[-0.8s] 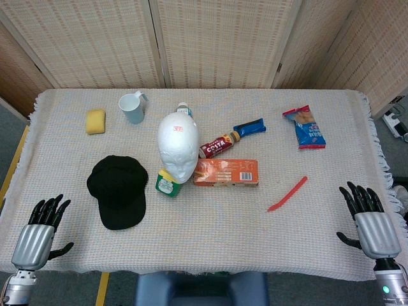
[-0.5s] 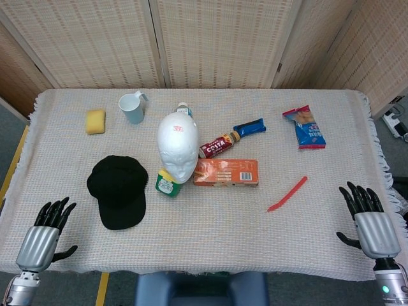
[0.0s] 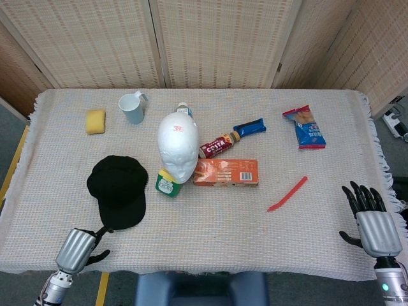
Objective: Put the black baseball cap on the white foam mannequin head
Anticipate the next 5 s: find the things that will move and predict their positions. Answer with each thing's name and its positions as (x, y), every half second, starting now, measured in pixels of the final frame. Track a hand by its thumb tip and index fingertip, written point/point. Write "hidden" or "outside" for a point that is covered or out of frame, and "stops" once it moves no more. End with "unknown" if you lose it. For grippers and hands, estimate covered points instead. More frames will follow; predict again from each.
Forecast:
black baseball cap: (119, 191) (119, 191) (119, 191) (118, 187) (114, 179) (110, 172) (100, 147) (112, 114) (161, 116) (177, 134) (178, 149)
left robot hand: (110, 251)/(113, 231) (123, 242)/(125, 229) (126, 231)/(126, 219) (123, 222)/(122, 210) (114, 213)/(113, 202) (102, 202)/(98, 193) (94, 171)/(88, 165) (104, 142)/(100, 136) (156, 147)/(152, 143) (178, 170)/(180, 160) (168, 190)/(174, 171)
right robot hand: (339, 231)/(342, 186) (340, 230)/(343, 185) (341, 230)/(344, 185) (339, 233)/(340, 187) (338, 234)/(338, 189) (337, 237)/(337, 190) (338, 239)/(338, 192) (341, 239)/(340, 191) (347, 236)/(349, 188) (349, 235)/(353, 187) (349, 236)/(352, 188)

